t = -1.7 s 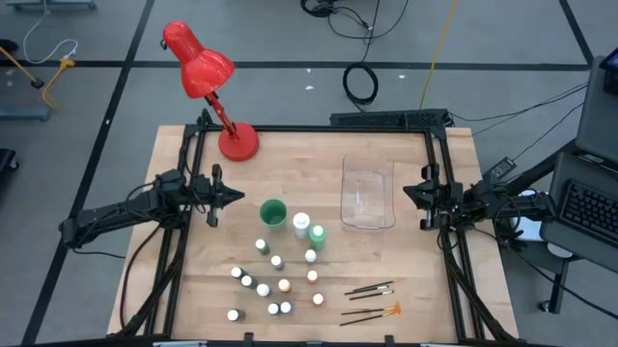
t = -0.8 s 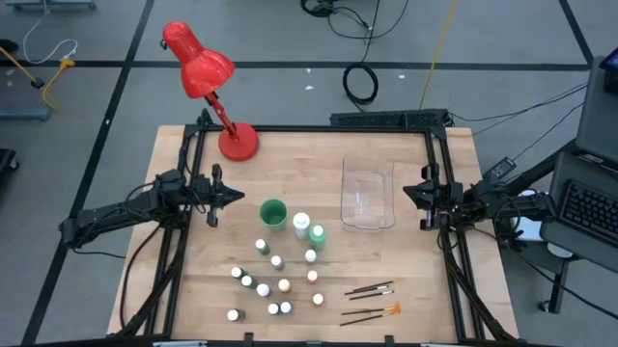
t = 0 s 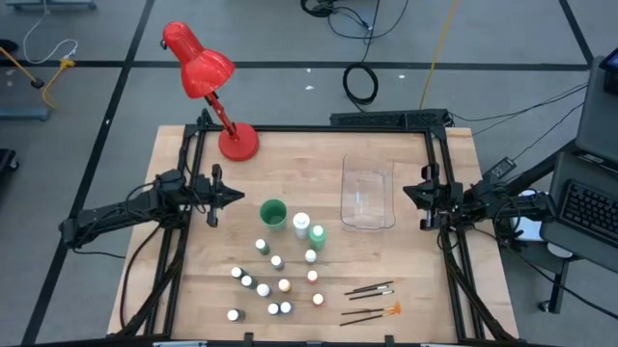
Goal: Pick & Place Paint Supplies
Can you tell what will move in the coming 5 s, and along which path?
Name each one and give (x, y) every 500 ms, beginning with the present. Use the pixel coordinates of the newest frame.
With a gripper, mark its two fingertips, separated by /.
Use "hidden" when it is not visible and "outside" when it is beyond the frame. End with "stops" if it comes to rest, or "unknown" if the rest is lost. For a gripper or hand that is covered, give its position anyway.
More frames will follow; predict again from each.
robot's left gripper: (244, 194)/(244, 195) (244, 194)/(244, 195) (244, 194)/(244, 195) (244, 194)/(244, 195) (243, 192)/(243, 194) (243, 192)/(243, 194) (243, 183)/(243, 184) (241, 175)/(241, 176) stops

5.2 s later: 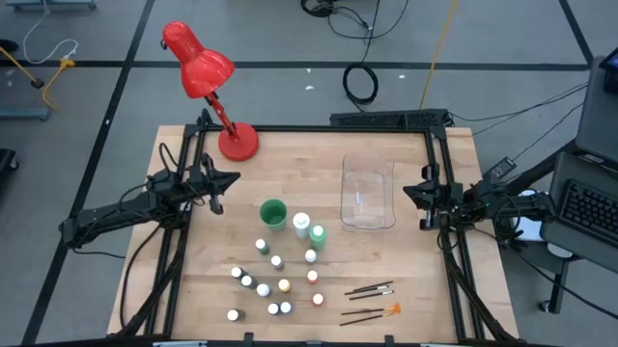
robot's right gripper: (402, 190)/(402, 190) (402, 190)/(402, 190) (402, 190)/(402, 190) (403, 190)/(402, 190) (405, 188)/(405, 188) (390, 182)/(391, 178) (386, 235)/(385, 226) (412, 271)/(414, 259) (405, 278)/(406, 266) (401, 290)/(400, 279) (405, 282)/(404, 279)

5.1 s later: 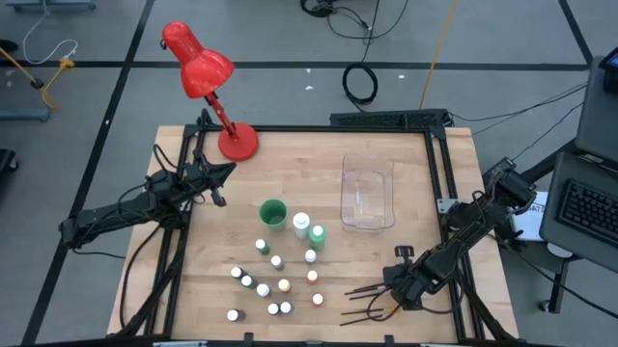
thin dark paintbrush: (376, 285) (377, 280) (368, 267) (344, 250) (319, 219) (299, 189) (291, 186) (287, 192) (284, 198) (282, 209) (279, 212)
robot's right gripper: (404, 282)/(404, 280) (403, 279)/(403, 279) (391, 270)/(391, 270) (349, 253)/(349, 253) (324, 220)/(324, 220) (313, 191)/(313, 191) (310, 164)/(310, 164) (298, 164)/(298, 164) (294, 181)/(294, 181) (292, 190)/(292, 190) (293, 182)/(289, 182)

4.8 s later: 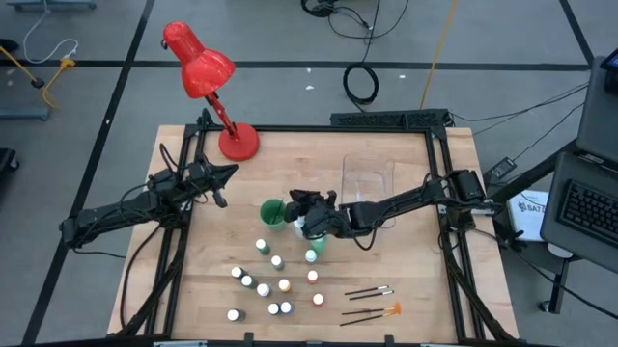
robot's right gripper: (293, 190)/(290, 190) (328, 158)/(329, 154) (358, 238)/(358, 238) (377, 254)/(377, 253) (376, 254)/(376, 253) (376, 254)/(376, 254) (370, 241)/(370, 240) (379, 296)/(379, 295) (394, 313)/(394, 312) (396, 318)/(397, 313) (403, 308)/(403, 307)

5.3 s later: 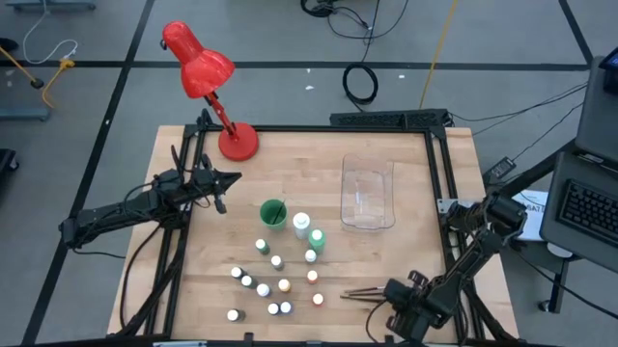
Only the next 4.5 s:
orange fan paintbrush: (371, 300) (352, 282) (333, 263) (315, 243) (292, 192) (283, 195) (279, 203) (280, 207) stops
long orange-tipped paintbrush: (367, 301) hidden hidden (375, 281) stops
black paintbrush with silver ferrule: (367, 289) hidden hidden hidden (361, 259) stops
black paintbrush with silver ferrule: (371, 294) hidden hidden hidden (364, 259) stops
robot's right gripper: (402, 289)/(402, 289) (397, 280)/(397, 280) (389, 271)/(389, 271) (334, 217)/(334, 217) (307, 174)/(307, 174) (289, 179)/(289, 179) (285, 183)/(285, 183) (285, 192)/(285, 192) (285, 198)/(285, 198) (277, 196)/(277, 193)

